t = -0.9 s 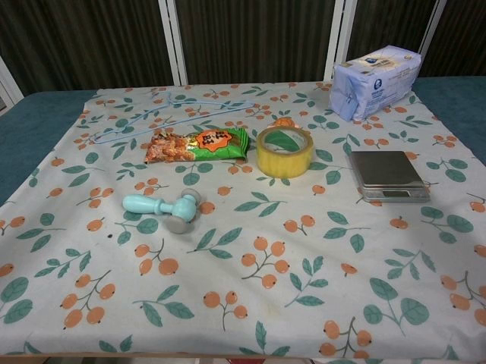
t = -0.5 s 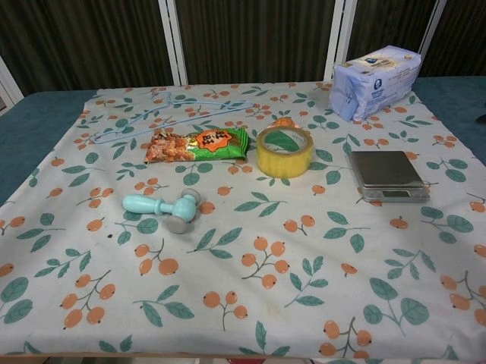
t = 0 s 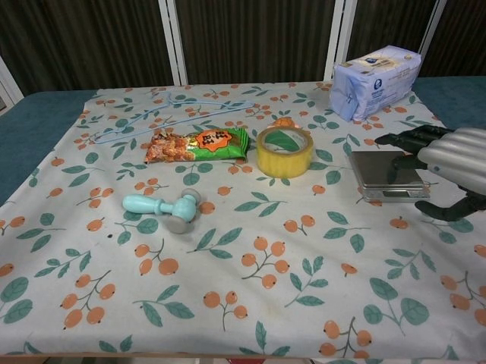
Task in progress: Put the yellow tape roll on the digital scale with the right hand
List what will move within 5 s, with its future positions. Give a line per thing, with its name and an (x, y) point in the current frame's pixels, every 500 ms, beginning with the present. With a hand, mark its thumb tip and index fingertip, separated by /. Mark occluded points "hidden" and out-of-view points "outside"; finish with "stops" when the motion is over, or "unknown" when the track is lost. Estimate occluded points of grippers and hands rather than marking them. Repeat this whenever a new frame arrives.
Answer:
yellow tape roll: (285, 152) (285, 152) (285, 152) (285, 152) (285, 152) (285, 152) (285, 152) (284, 152) (290, 142) (354, 139) (390, 150)
right robot hand: (416, 204)/(390, 180) (406, 209)/(383, 189) (397, 213)/(373, 192) (395, 215)/(369, 192) (382, 170)/(353, 134) (341, 148)/(313, 112) (312, 165)/(287, 136) (299, 173)/(285, 149) (302, 164)/(293, 140) (370, 160)/(357, 134) (412, 170)/(395, 146)

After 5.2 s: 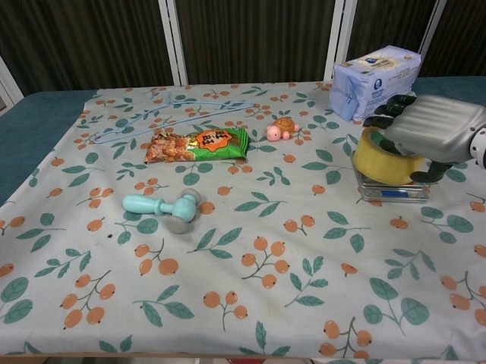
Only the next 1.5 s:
right robot hand: (412, 176)/(393, 152) (434, 170)/(398, 127) (458, 158)/(418, 88) outside

